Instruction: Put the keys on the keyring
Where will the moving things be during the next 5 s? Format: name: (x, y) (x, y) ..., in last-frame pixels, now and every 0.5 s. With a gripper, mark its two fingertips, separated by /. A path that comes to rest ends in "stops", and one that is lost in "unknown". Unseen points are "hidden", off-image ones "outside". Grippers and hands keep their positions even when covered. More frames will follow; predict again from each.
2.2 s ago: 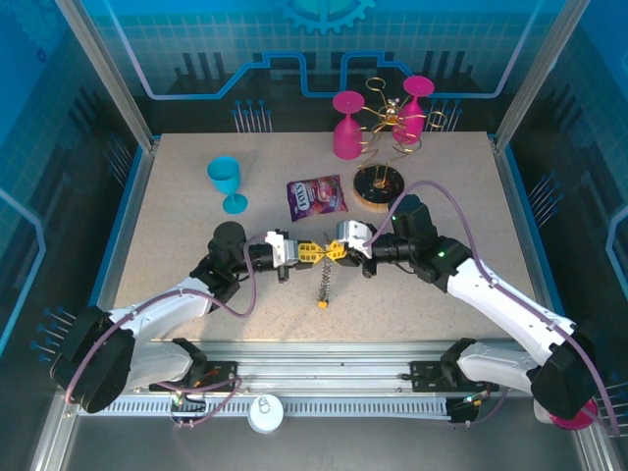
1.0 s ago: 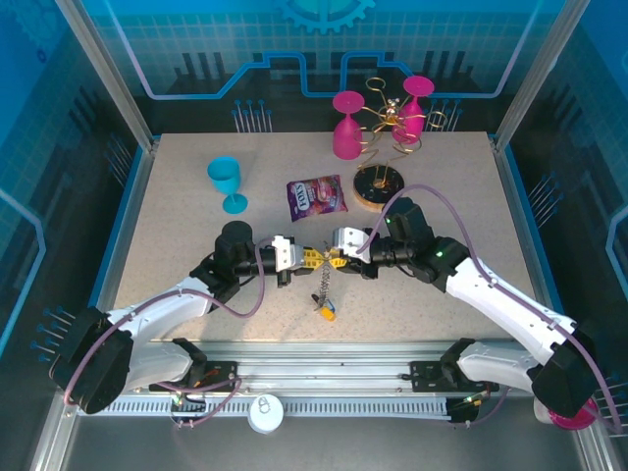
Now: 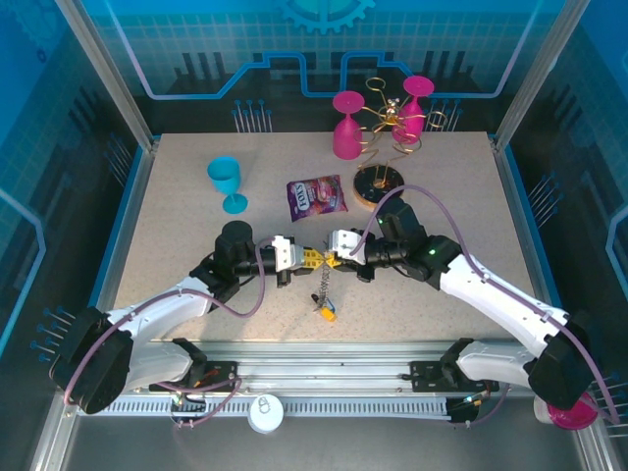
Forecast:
large metal keyring with coloured tags: (325, 279) (325, 279) (325, 279) (316, 274) (302, 266) (252, 248) (236, 245) (222, 249) (223, 247) (237, 252) (266, 255)
key with black tag: hidden hidden hidden hidden hidden (265, 249) (264, 249) (261, 249) (261, 251) (286, 260) (327, 276)
robot's left gripper: (323, 261)/(323, 261) (323, 261)/(323, 261) (323, 260)/(323, 261) (323, 260)/(323, 261) (302, 246)/(302, 246) (245, 227)/(245, 227) (214, 223)/(214, 223) (200, 223)/(200, 223) (200, 223)/(200, 223) (218, 226)/(218, 226) (266, 241)/(266, 242)
robot's right gripper: (329, 261)/(329, 260) (328, 261)/(328, 260) (327, 261)/(327, 260) (327, 260)/(327, 260) (343, 235)/(350, 222) (300, 245)/(304, 233) (270, 245)/(268, 234) (268, 251)/(265, 242) (265, 249)/(265, 248) (285, 256)/(285, 255) (335, 274)/(335, 274)

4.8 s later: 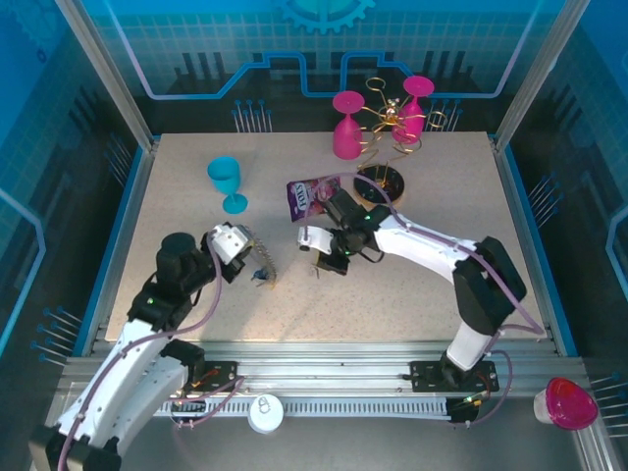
large metal keyring with coloured tags: (259, 255) (275, 255) stops
key with black tag: (320, 270) (337, 285) (333, 280) stops
robot's left gripper: (251, 237)/(251, 237) (274, 236)/(274, 237) (267, 230)/(268, 230) stops
robot's right gripper: (319, 264)/(319, 264) (341, 280)/(342, 280) (335, 276)/(335, 276) (332, 276)/(334, 275) (331, 277)/(334, 275) (332, 277)/(332, 277) (332, 278)/(335, 275) (333, 277)/(336, 275) (332, 279)/(334, 278) (332, 277)/(332, 277) (346, 267)/(346, 267)

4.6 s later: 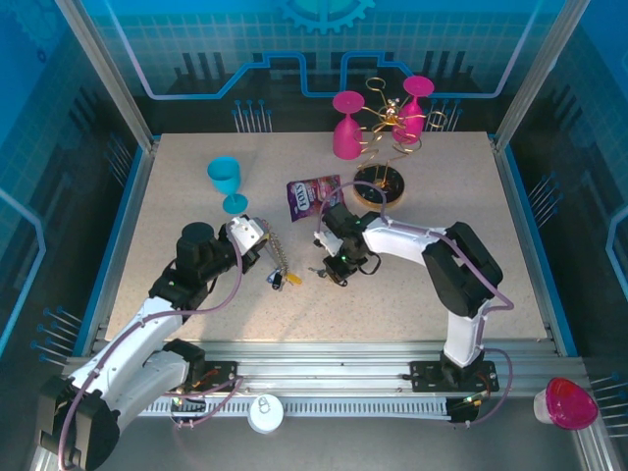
large metal keyring with coloured tags: (276, 252) (280, 257) (284, 261) (294, 271) (304, 282) (305, 279) (306, 277) (306, 276) (306, 274) stops
key with black tag: (329, 277) (332, 276) (336, 276) (325, 274) (314, 273) (314, 269) (313, 266) (312, 263) (318, 262) (344, 270) (348, 277)
robot's left gripper: (267, 230)/(267, 230) (271, 233)/(271, 234) (278, 240)/(278, 240) (295, 263)/(295, 264) (301, 268)/(301, 268) (301, 259)/(301, 259) (301, 258)/(301, 258) (301, 257)/(301, 257) (300, 254)/(300, 254) stops
robot's right gripper: (334, 277)/(335, 277) (345, 264)/(345, 264) (336, 270)/(336, 269) (326, 267)/(326, 266) (315, 269)/(315, 268) (317, 266)/(317, 265) (313, 260)/(313, 259) (310, 257)/(310, 256) (311, 255)/(311, 255) (346, 270)/(346, 270) (353, 295)/(354, 295)

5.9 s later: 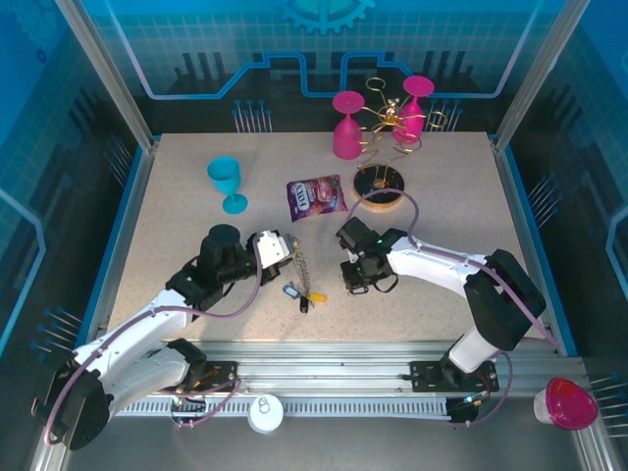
key with black tag: (355, 289) (351, 291) (348, 291) (346, 290) (346, 288) (346, 286) (345, 273) (339, 254) (330, 251) (320, 257) (317, 254)
robot's right gripper: (352, 281)/(357, 279) (347, 288)/(355, 287) (348, 288)/(353, 287) (350, 290)/(354, 289) (350, 291)/(352, 290) (350, 287)/(351, 287) (340, 255)/(340, 254) (338, 245)/(338, 244) (337, 241)/(337, 241) (321, 252)/(321, 252) (318, 247)/(318, 247)

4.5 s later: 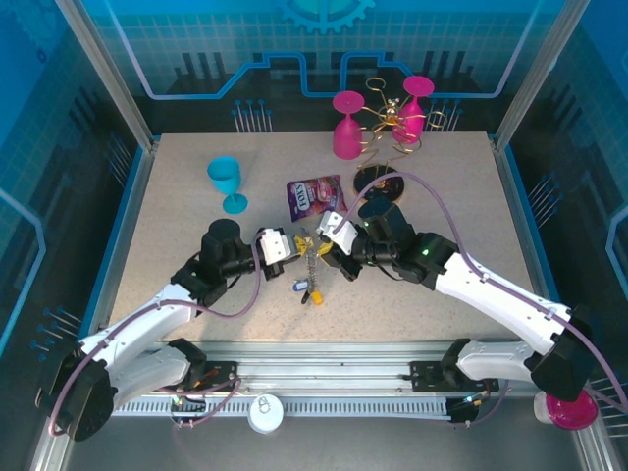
key with black tag: (320, 257) (317, 254) (316, 254) (317, 255) (314, 255) (312, 252) (312, 252) (312, 253) (312, 255) (308, 251) (306, 246)
robot's right gripper: (321, 252)/(321, 252) (318, 247)/(318, 247) (316, 246)/(316, 245) (318, 247)/(318, 246) (313, 249)/(313, 248) (312, 244)/(313, 243) (312, 244)/(312, 244) (311, 246)/(311, 245) (312, 246)/(312, 246) (308, 243)/(308, 242) (306, 241)/(306, 241)

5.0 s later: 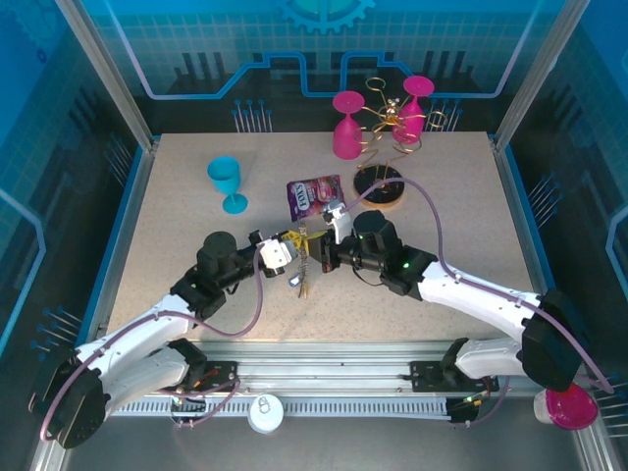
key with black tag: (306, 246) (308, 250) (313, 252) (320, 251) (319, 249) (319, 251) (318, 253) (318, 253) (317, 251) stops
robot's right gripper: (306, 241)/(306, 241) (307, 242)/(307, 242) (318, 241)/(318, 241) (321, 234)/(321, 233) (321, 239)/(321, 239) (319, 238)/(319, 237) (321, 245)/(321, 244) (319, 245)/(319, 244) (314, 244)/(314, 244) (315, 240)/(316, 239) (314, 237)/(314, 236)

